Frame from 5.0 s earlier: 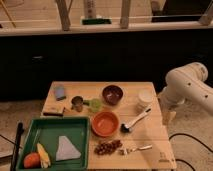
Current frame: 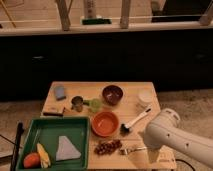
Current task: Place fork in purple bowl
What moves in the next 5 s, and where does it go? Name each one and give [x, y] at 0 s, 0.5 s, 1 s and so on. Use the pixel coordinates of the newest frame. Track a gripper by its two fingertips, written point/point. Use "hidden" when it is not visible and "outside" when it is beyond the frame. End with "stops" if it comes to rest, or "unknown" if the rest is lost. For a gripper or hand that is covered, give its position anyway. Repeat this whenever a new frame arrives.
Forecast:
silver fork: [135, 150] [135, 150] [135, 150] [135, 150] [135, 150] [135, 150] [135, 150] [135, 150] [135, 150] [135, 150] [136, 154]
robot's right gripper: [152, 162]/[140, 136] [151, 165]/[139, 139] [152, 166]/[139, 141] [152, 167]/[140, 141] [153, 168]/[140, 142] [153, 169]/[140, 143] [150, 168]/[138, 143] [147, 169]/[135, 143] [143, 168]/[133, 144] [138, 160]/[134, 150] [137, 156]/[137, 154]

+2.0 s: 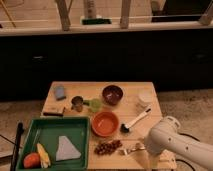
silver fork: [135, 150] [135, 150] [135, 150] [135, 150] [135, 150] [135, 150] [136, 154] [136, 154] [137, 152] [138, 147] [136, 141]
robot's right gripper: [153, 168]/[140, 142] [153, 169]/[140, 143] [150, 168]/[138, 143] [147, 169]/[135, 143] [143, 168]/[133, 144] [138, 160]/[134, 150] [137, 156]/[137, 154] [137, 156]/[137, 154] [138, 154]/[138, 153] [138, 148]/[138, 147] [139, 145]/[138, 144]

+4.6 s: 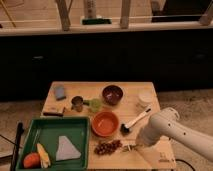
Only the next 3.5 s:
silver fork: [138, 146] [135, 140] [133, 134] [130, 128] [127, 122] [125, 115] [122, 109] [120, 104]
robot's right gripper: [138, 147]/[138, 145] [139, 145]/[138, 144] [139, 142]/[138, 141] [137, 137]/[136, 135] [132, 128]/[131, 127] [127, 121]/[126, 120] [122, 114]/[122, 113] [119, 109]/[119, 108]

